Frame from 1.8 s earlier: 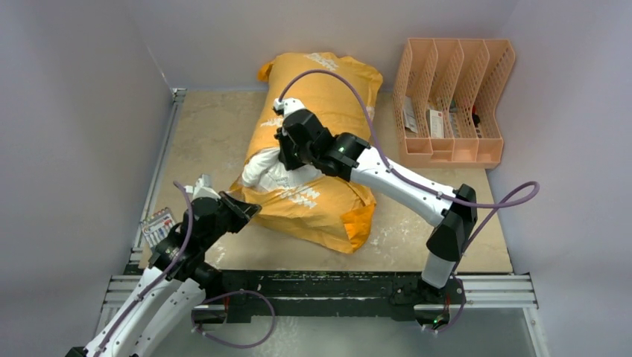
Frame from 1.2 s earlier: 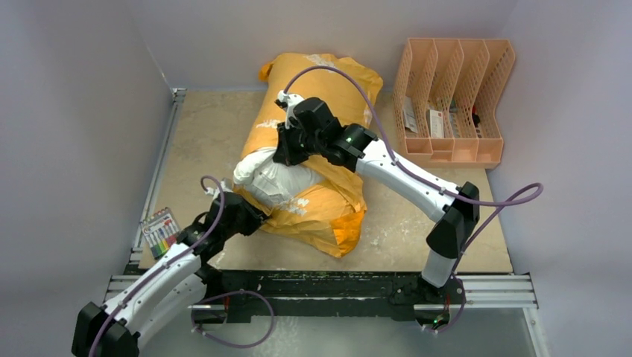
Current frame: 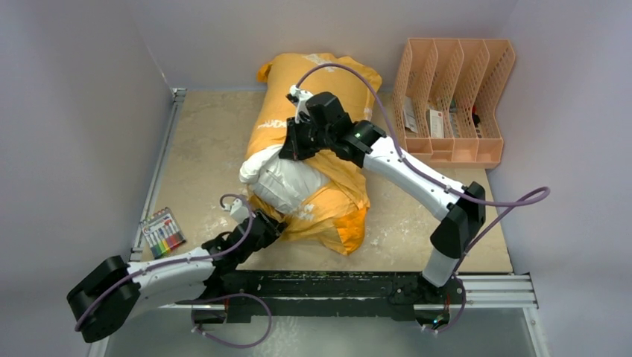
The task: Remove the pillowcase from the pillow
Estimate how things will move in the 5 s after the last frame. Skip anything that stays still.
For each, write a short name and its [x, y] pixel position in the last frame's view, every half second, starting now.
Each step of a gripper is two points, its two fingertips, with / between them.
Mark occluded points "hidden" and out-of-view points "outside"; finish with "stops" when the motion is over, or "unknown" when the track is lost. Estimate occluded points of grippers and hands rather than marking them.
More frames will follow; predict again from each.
robot's left gripper: [279, 228]/[285, 224] [271, 203]/[284, 194] [286, 202]/[299, 191] [308, 192]/[309, 191] [308, 195]/[308, 195] [307, 197]/[308, 197] [279, 192]/[280, 192] [271, 192]/[272, 192] [279, 193]/[280, 193] [282, 194]/[283, 194] [280, 184]/[281, 184]
robot's right gripper: [281, 152]/[281, 152] [292, 160]/[292, 160] [291, 164]/[291, 164] [303, 169]/[304, 169] [350, 187]/[366, 188] [373, 217]/[384, 221] [396, 214]/[396, 214] [375, 219]/[388, 223] [345, 193]/[362, 199] [353, 209]/[353, 209] [371, 216]/[371, 216]

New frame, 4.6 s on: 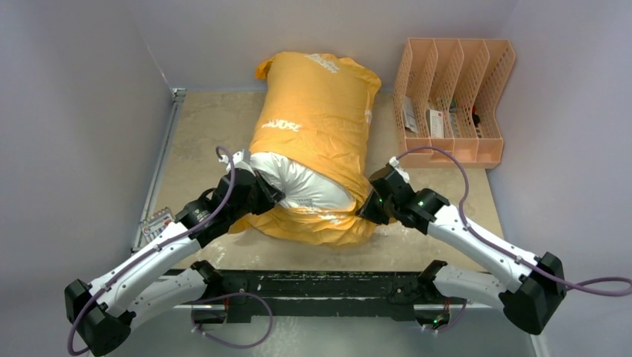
orange pillowcase: [316, 146] [317, 140] [318, 139] [319, 137] [320, 136] [319, 135] [318, 135] [318, 136] [319, 135] [319, 132] [318, 129]
white pillow: [314, 149] [316, 143] [317, 141] [318, 140] [319, 138] [315, 138] [314, 138] [315, 139] [318, 137] [317, 134] [315, 130]
robot's left gripper: [281, 194]/[282, 193] [282, 182]/[283, 181] [291, 180]/[292, 180] [295, 181]/[296, 180] [287, 165]/[288, 164] [279, 168]/[279, 167] [277, 170]/[278, 169] [279, 171]/[279, 170] [283, 163]/[283, 162] [280, 159]/[281, 158] [279, 147]/[280, 146]
robot's right gripper: [359, 213]/[359, 213] [371, 206]/[375, 208] [351, 204]/[370, 212] [358, 222]/[364, 226] [362, 235]/[362, 235] [356, 228]/[363, 231] [339, 216]/[350, 222] [341, 223]/[341, 223] [338, 235]/[338, 235] [345, 227]/[346, 227] [334, 228]/[347, 230]

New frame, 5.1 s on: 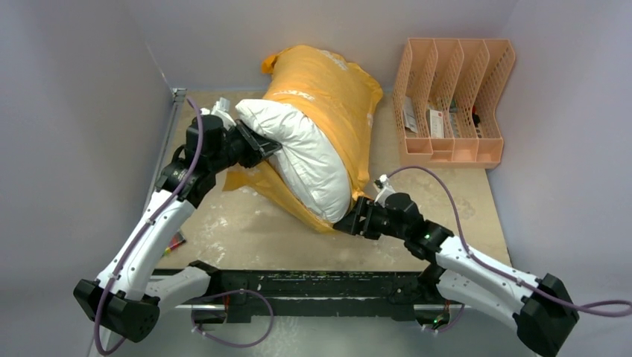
orange pillowcase: [318, 128] [317, 127] [318, 127] [318, 121] [307, 134] [307, 137] [310, 133] [311, 124] [305, 127] stops
white pillow: [315, 129] [315, 128] [316, 128] [317, 123] [296, 146] [293, 155] [296, 148] [299, 136] [296, 135] [295, 132] [300, 129]
robot's left gripper: [279, 144]/[279, 143] [280, 143]/[281, 143] [283, 142]/[284, 141] [287, 118]/[287, 117] [248, 167]/[249, 167] [246, 183]/[247, 182] [254, 178]/[255, 177] [257, 175]/[258, 174] [247, 177]/[256, 169] [214, 193]/[226, 179] [230, 182]/[247, 167]
robot's right gripper: [334, 227]/[348, 230] [336, 216]/[341, 220] [337, 219]/[340, 219] [334, 218]/[335, 217] [364, 214]/[372, 216] [336, 185]/[349, 181] [285, 240]/[304, 213] [319, 198]/[325, 196] [313, 200]/[313, 200] [321, 185]/[321, 185] [331, 180]/[331, 180]

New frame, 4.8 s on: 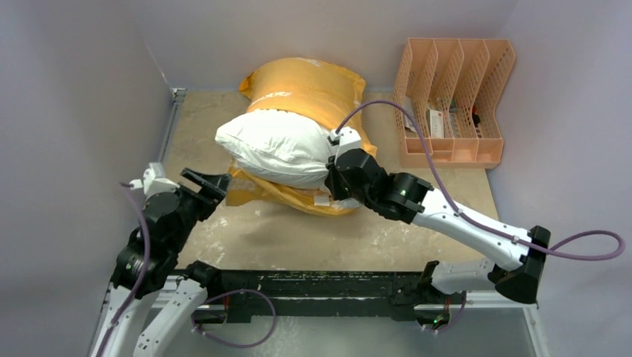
white pillow: [297, 127] [303, 131] [307, 135] [303, 135] [303, 131] [304, 130] [307, 129] [308, 132] [308, 134] [307, 134] [297, 131]
robot's left gripper: [216, 191]/[230, 175] [252, 164]/[253, 164] [244, 185]/[254, 178] [226, 192]/[242, 178] [253, 182]/[270, 177] [255, 185]/[274, 184] [269, 177]/[283, 180] [255, 175]/[256, 174] [269, 171]/[270, 171] [241, 192]/[257, 182] [225, 201]/[240, 187]
robot's right gripper: [326, 181]/[326, 181] [335, 184]/[335, 184] [351, 183]/[351, 183] [350, 180]/[350, 180] [351, 176]/[351, 176] [353, 175]/[353, 175] [354, 172]/[354, 172] [355, 170]/[355, 170] [355, 174]/[355, 174] [354, 171]/[354, 171] [338, 182]/[338, 182]

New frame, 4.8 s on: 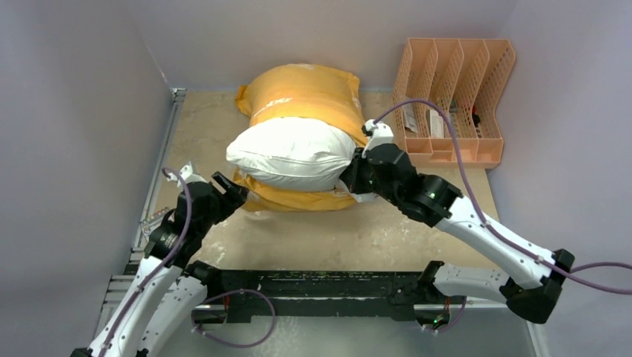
orange pillowcase: [302, 128] [300, 122] [298, 117] [296, 122] [293, 132] [291, 135] [290, 136] [288, 135] [284, 134] [280, 140] [277, 143]
white pillow: [299, 131] [295, 132] [292, 132] [290, 137] [286, 149] [284, 154] [282, 155] [278, 159] [271, 164] [267, 167] [263, 170]
robot's left gripper: [230, 201]/[246, 189] [255, 198]/[268, 187] [262, 184]/[275, 175] [263, 193]/[278, 183] [248, 202]/[249, 201] [240, 200]/[241, 199] [239, 202]/[241, 201] [228, 207]/[230, 206] [223, 214]/[224, 213] [217, 215]/[218, 213] [215, 216]/[216, 215]
robot's right gripper: [342, 173]/[342, 173] [327, 187]/[327, 187] [311, 190]/[311, 190] [289, 206]/[289, 206] [276, 219]/[286, 208] [328, 209]/[348, 205] [319, 208]/[327, 207] [344, 173]/[344, 173] [340, 184]/[342, 184] [336, 134]/[361, 139] [323, 141]/[325, 141]

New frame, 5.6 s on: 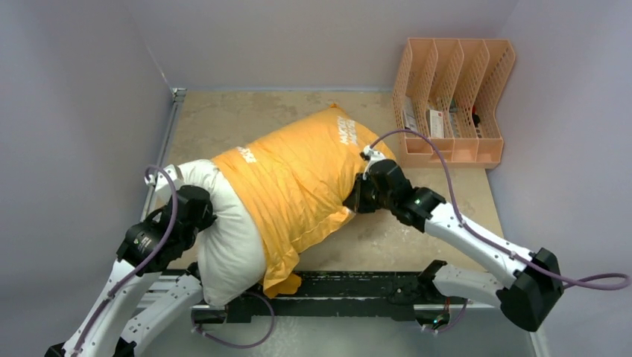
orange pillowcase: [302, 185] [326, 193] [335, 191] [333, 192] [331, 194] [330, 196] [331, 197] [347, 205] [352, 203] [351, 196] [351, 183]
white pillow: [283, 197] [303, 200] [311, 198] [310, 200] [309, 202] [309, 204] [309, 205] [314, 211] [318, 207] [321, 199] [322, 193]
robot's left gripper: [207, 209]/[209, 208] [229, 197]/[231, 196] [230, 197]/[232, 197] [210, 194]/[231, 183] [235, 195]/[253, 186] [244, 197]/[244, 196] [243, 198]/[244, 198] [240, 194]/[241, 194] [244, 184]/[245, 183] [247, 167]/[248, 167] [240, 171]/[240, 170]
robot's right gripper: [342, 205]/[342, 205] [376, 205]/[395, 209] [368, 171]/[394, 163] [292, 174]/[307, 166] [306, 190]/[307, 190] [283, 171]/[299, 162] [278, 169]/[278, 169] [333, 159]/[333, 159] [327, 186]/[342, 181] [317, 226]/[325, 224] [362, 208]/[362, 208]

